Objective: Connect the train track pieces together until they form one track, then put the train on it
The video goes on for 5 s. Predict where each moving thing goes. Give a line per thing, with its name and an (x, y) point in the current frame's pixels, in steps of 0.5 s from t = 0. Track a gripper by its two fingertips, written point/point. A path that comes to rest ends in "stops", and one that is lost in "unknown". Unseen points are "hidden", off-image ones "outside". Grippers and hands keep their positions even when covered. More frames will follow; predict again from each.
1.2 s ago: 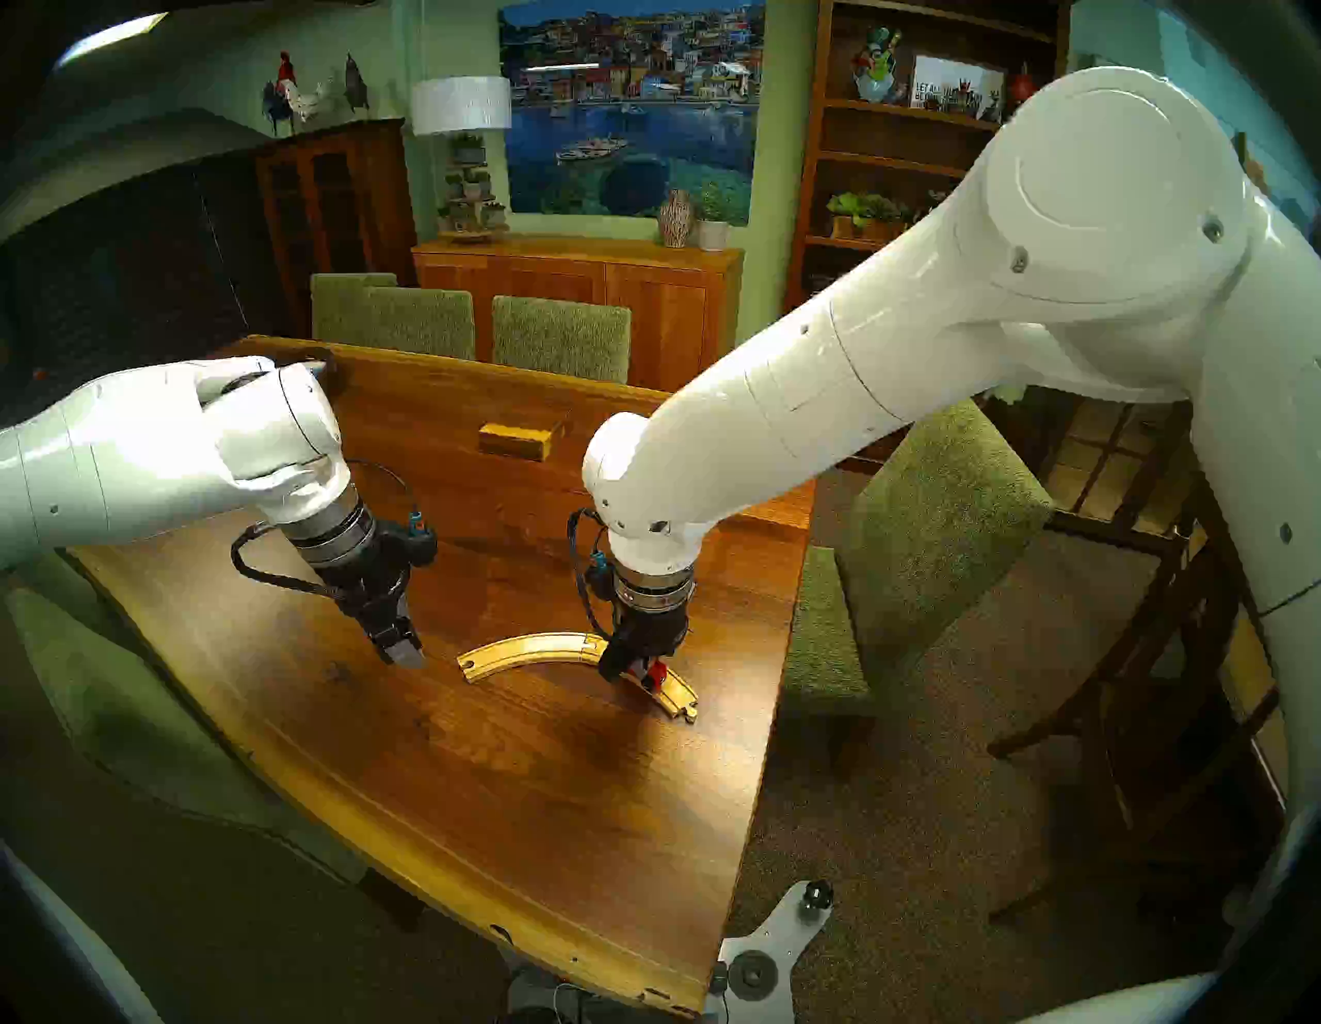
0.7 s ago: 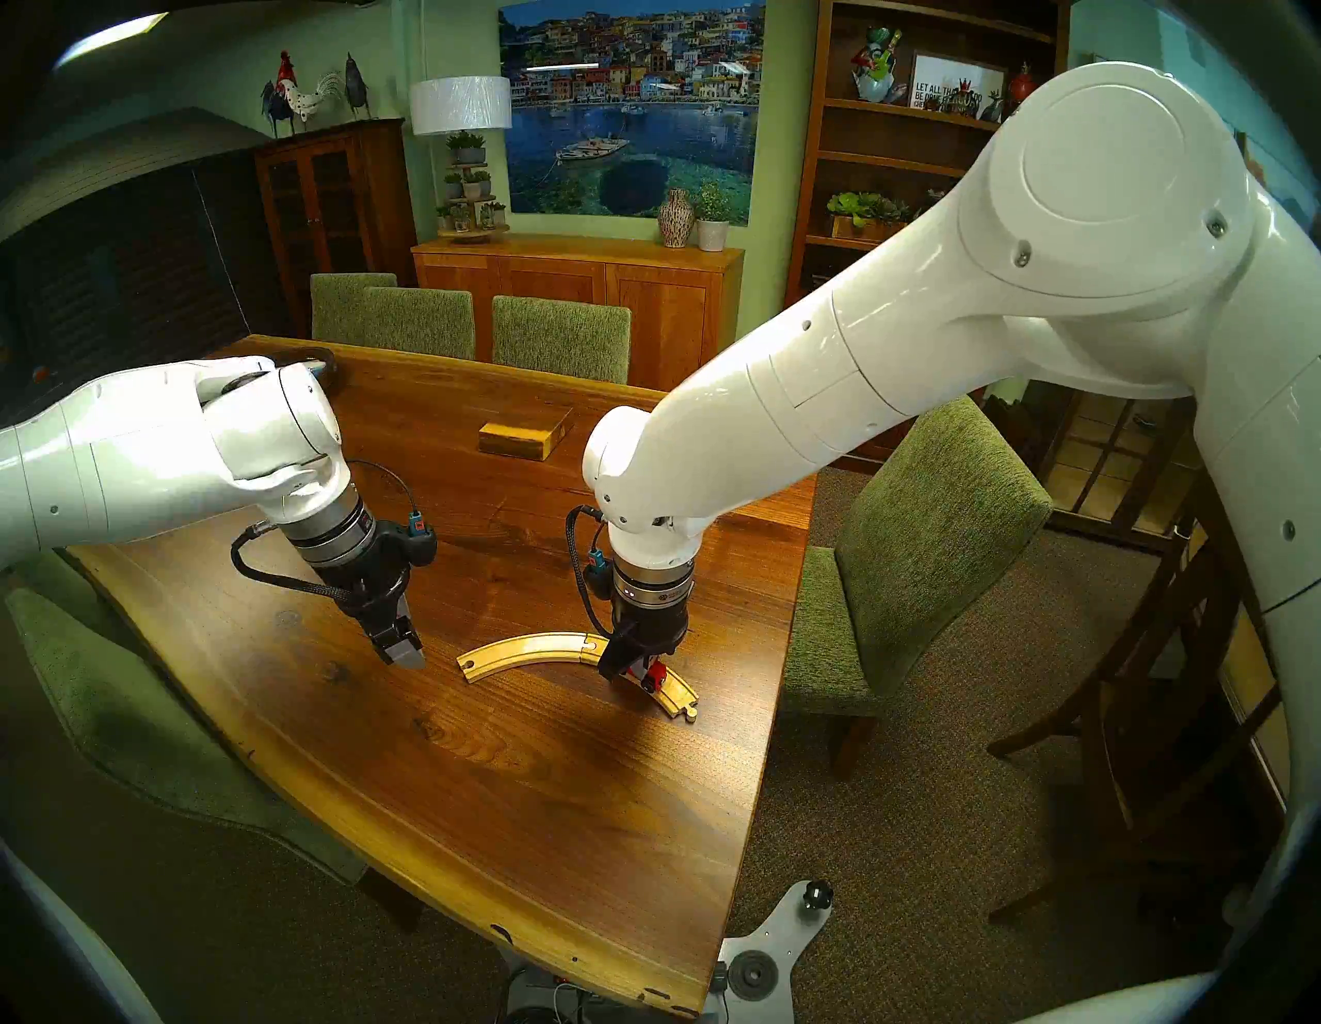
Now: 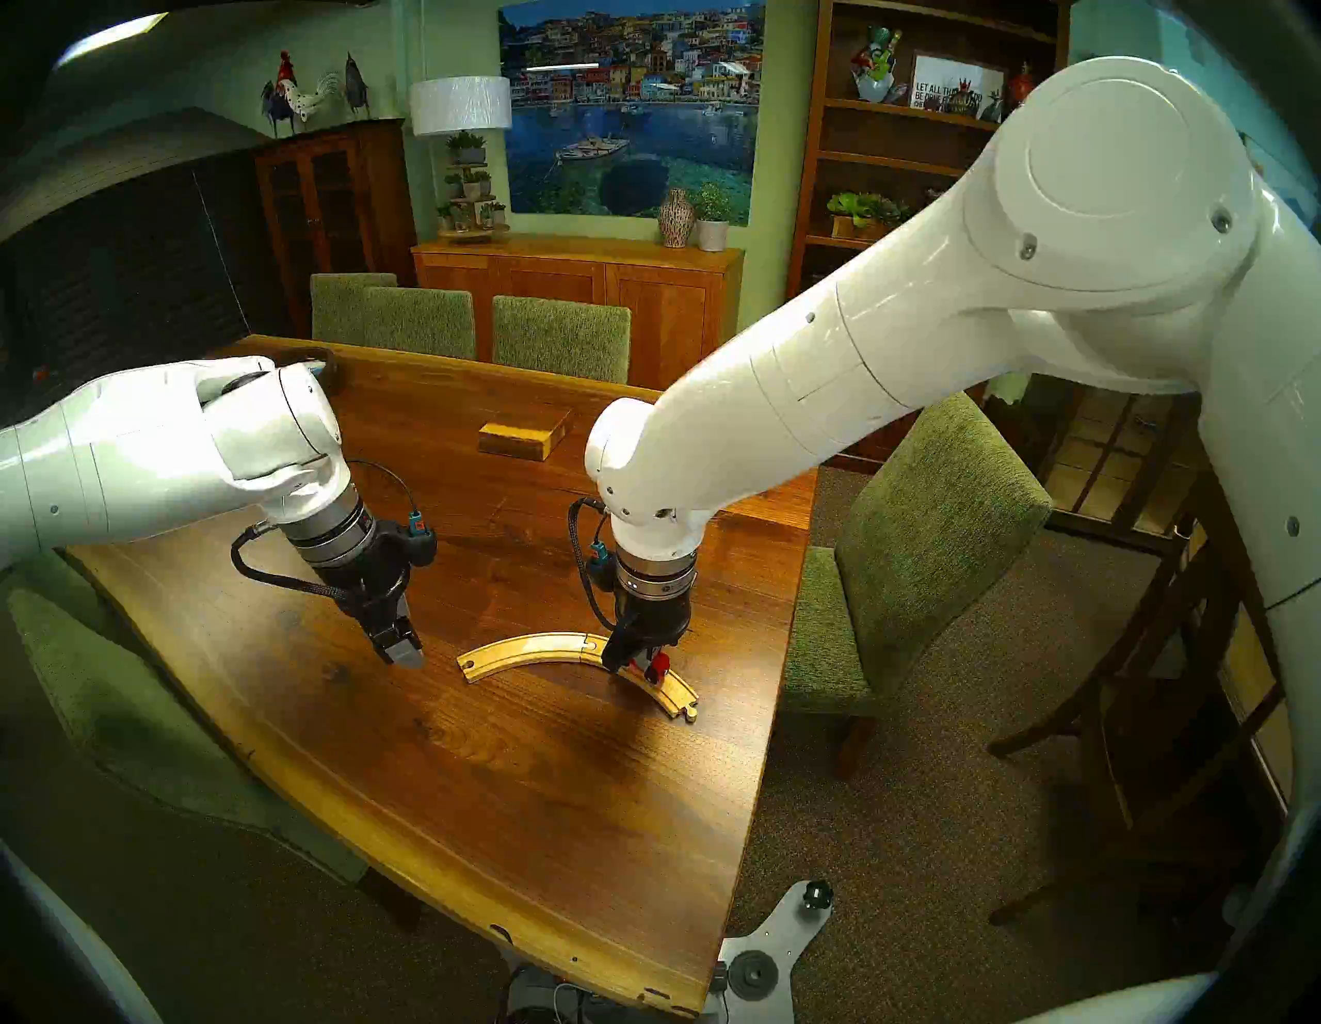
red toy train: (648, 665) (646, 661) (644, 665) (646, 665) (648, 665) (647, 665) (641, 662) (634, 659) (619, 653) (597, 646) (571, 641)
robot's right gripper: (652, 644)/(650, 647) (649, 640)/(646, 644) (649, 645)/(646, 648) (650, 646)/(647, 649) (667, 626)/(630, 674) (682, 642)/(643, 692) (687, 634)/(648, 682) (670, 650)/(669, 651) (654, 637)/(653, 638) (629, 625)/(628, 626) (603, 622)/(602, 623)

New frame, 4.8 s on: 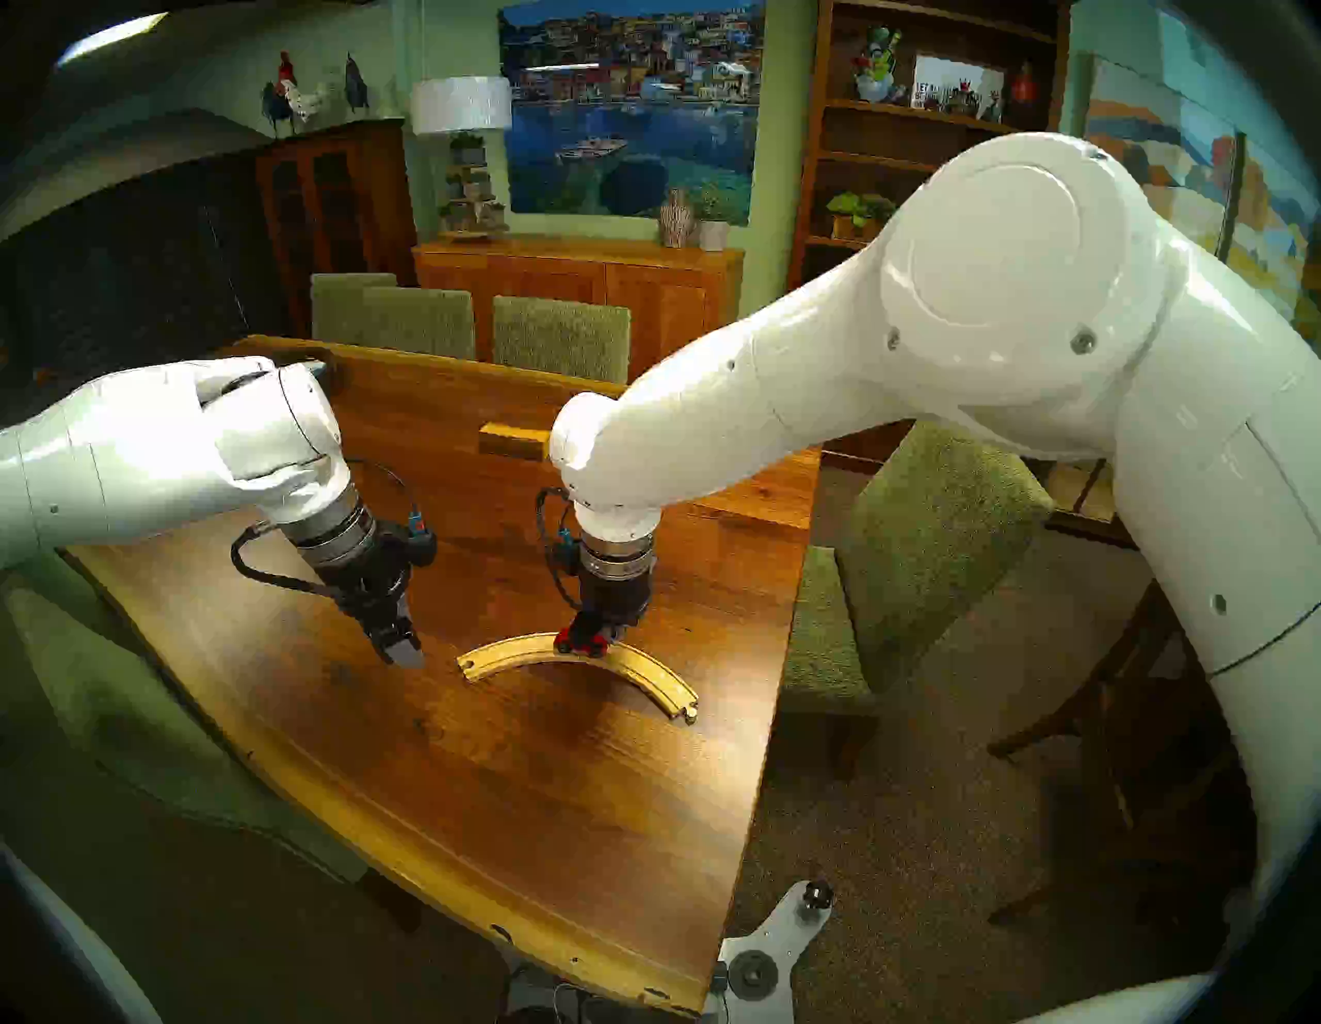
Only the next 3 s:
red toy train: (582, 642) (553, 640) (539, 640) stops
robot's right gripper: (615, 626)/(614, 627) (585, 616)/(584, 617) (581, 630)/(580, 632) (625, 634)/(624, 635) (668, 621)/(667, 622) (703, 598)/(691, 615) (718, 569)/(683, 619)

